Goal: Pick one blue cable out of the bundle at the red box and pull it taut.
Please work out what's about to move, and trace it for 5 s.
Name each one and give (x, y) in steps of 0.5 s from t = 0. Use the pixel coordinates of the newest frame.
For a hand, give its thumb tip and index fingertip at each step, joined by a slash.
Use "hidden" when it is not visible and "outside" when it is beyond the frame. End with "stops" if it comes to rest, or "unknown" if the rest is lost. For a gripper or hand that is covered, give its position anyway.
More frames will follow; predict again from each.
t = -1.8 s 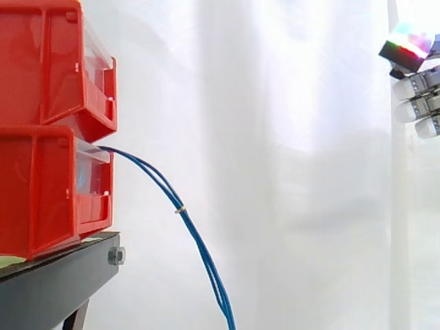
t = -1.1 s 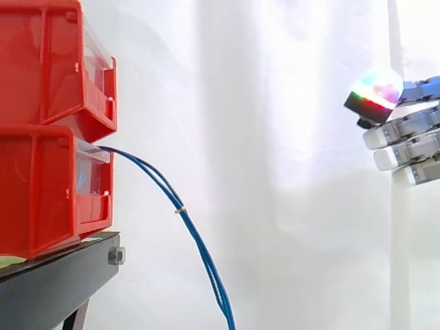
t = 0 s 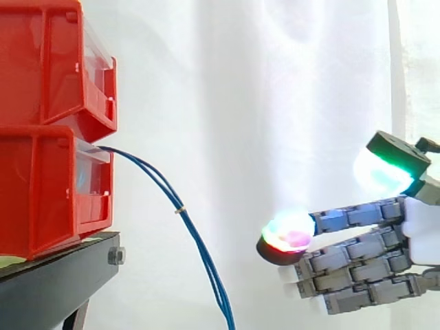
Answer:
blue cable with tape marker: (187, 219) (187, 219) (187, 219) (187, 219) (187, 219) (187, 219) (187, 219) (187, 219) (188, 219) (193, 217) (198, 215)
plain blue cable: (186, 220) (186, 220) (186, 220) (186, 220) (186, 220) (186, 220) (186, 220) (186, 220) (187, 220) (191, 219) (195, 216)
plain blue cable: (188, 217) (188, 217) (188, 217) (188, 217) (188, 217) (188, 217) (188, 217) (188, 217) (189, 217) (194, 216) (198, 214)
five-fingered robot hand: (377, 175)/(287, 234) (275, 263)/(187, 322) (253, 224)/(160, 286) (243, 200)/(149, 262) (241, 188)/(149, 245) (239, 185)/(151, 237) (236, 198)/(159, 243) (234, 210)/(166, 249) (228, 218)/(170, 248) (219, 214)/(171, 236) (214, 204)/(170, 227)

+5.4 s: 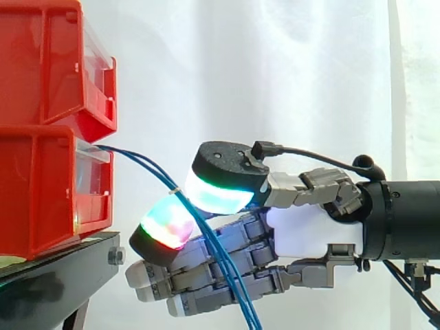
blue cable with tape marker: (197, 214) (192, 216) (188, 218) (188, 218) (188, 218) (192, 217) (194, 217) (194, 216) (195, 215) (206, 210) (218, 204)
plain blue cable: (195, 216) (191, 218) (187, 219) (187, 219) (187, 219) (190, 218) (192, 218) (192, 217) (192, 217) (203, 209) (214, 202)
plain blue cable: (197, 213) (194, 215) (190, 217) (190, 217) (190, 217) (193, 215) (194, 215) (195, 215) (195, 214) (206, 208) (216, 201)
five-fingered robot hand: (211, 195)/(168, 224) (213, 204)/(168, 235) (214, 213)/(168, 245) (197, 181)/(156, 211) (199, 190)/(155, 221) (203, 193)/(157, 222) (200, 189)/(157, 218) (196, 186)/(154, 212) (192, 182)/(149, 206) (206, 180)/(165, 205) (219, 177)/(181, 205)

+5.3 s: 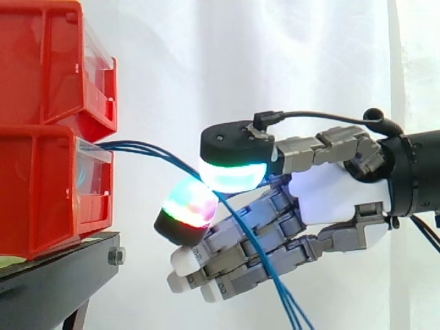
blue cable with tape marker: (225, 201) (250, 185) (252, 179) (261, 178) (266, 176) (273, 170) (274, 164) (272, 162) (271, 165) (272, 162) (266, 161)
plain blue cable: (221, 197) (239, 175) (242, 170) (248, 168) (251, 164) (256, 157) (257, 151) (255, 150) (254, 151) (255, 149) (250, 147)
plain blue cable: (223, 197) (241, 175) (245, 171) (251, 169) (254, 166) (260, 159) (261, 153) (260, 152) (257, 153) stops
five-fingered robot hand: (227, 176)/(190, 204) (246, 154)/(209, 182) (249, 149)/(213, 176) (272, 162)/(215, 175) (260, 139)/(216, 172) (255, 132)/(218, 162) (253, 118)/(216, 154) (242, 118)/(214, 152) (246, 123)/(212, 153) (252, 113)/(211, 150) (247, 121)/(212, 149)

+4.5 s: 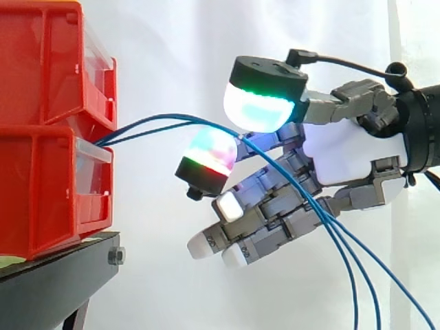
blue cable with tape marker: (272, 162) (266, 161) (271, 158) (275, 162) (274, 159) (270, 160) (276, 153) (275, 157) (273, 153) (268, 154) (267, 152)
plain blue cable: (255, 149) (250, 147) (255, 145) (252, 145) (256, 146) (256, 148) (251, 140) (258, 144) (260, 143) (256, 144) (233, 167)
plain blue cable: (259, 151) (256, 151) (259, 148) (260, 149) (261, 148) (260, 151) (265, 142) (262, 146) (265, 145) (260, 144) (259, 142)
five-fingered robot hand: (252, 113)/(211, 150) (247, 121)/(212, 149) (248, 110)/(213, 148) (247, 120)/(213, 148) (251, 115)/(214, 149) (243, 118)/(217, 151) (267, 141)/(220, 144) (253, 102)/(216, 146) (240, 110)/(216, 146) (246, 115)/(218, 145) (252, 114)/(220, 145)

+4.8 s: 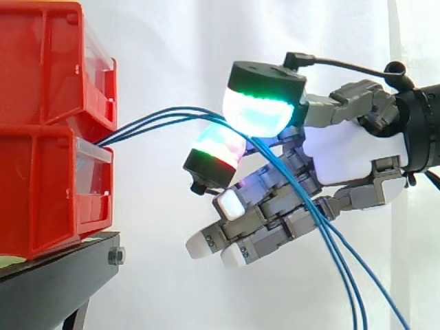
blue cable with tape marker: (265, 153) (271, 151) (272, 151) (269, 152) (267, 152) (270, 153) (277, 154) (274, 153) (271, 154) (264, 172) (258, 192)
plain blue cable: (254, 144) (203, 203) (190, 214) (188, 215) (186, 216) (186, 216) (187, 217) (184, 219) (180, 220) stops
plain blue cable: (257, 142) (262, 142) (262, 142) (260, 142) (252, 142) (232, 164) (204, 205) (179, 220) stops
five-fingered robot hand: (252, 118)/(219, 145) (252, 109)/(221, 146) (241, 99)/(221, 146) (244, 107)/(222, 146) (250, 117)/(222, 146) (262, 131)/(223, 145) (260, 130)/(222, 145) (239, 102)/(219, 145) (240, 110)/(219, 146) (250, 141)/(230, 177) (261, 174)/(241, 209)

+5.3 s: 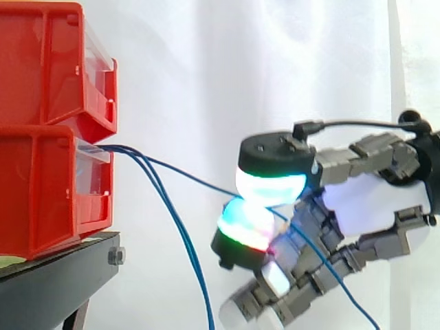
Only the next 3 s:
blue cable with tape marker: (256, 204) (247, 208) (239, 218) (247, 206) (250, 197) (252, 189) (253, 187)
five-fingered robot hand: (265, 189)/(246, 223) (263, 195)/(241, 227) (269, 214)/(245, 247) (275, 202)/(245, 233) (272, 191)/(241, 221) (269, 179)/(237, 209) (268, 177)/(236, 207)

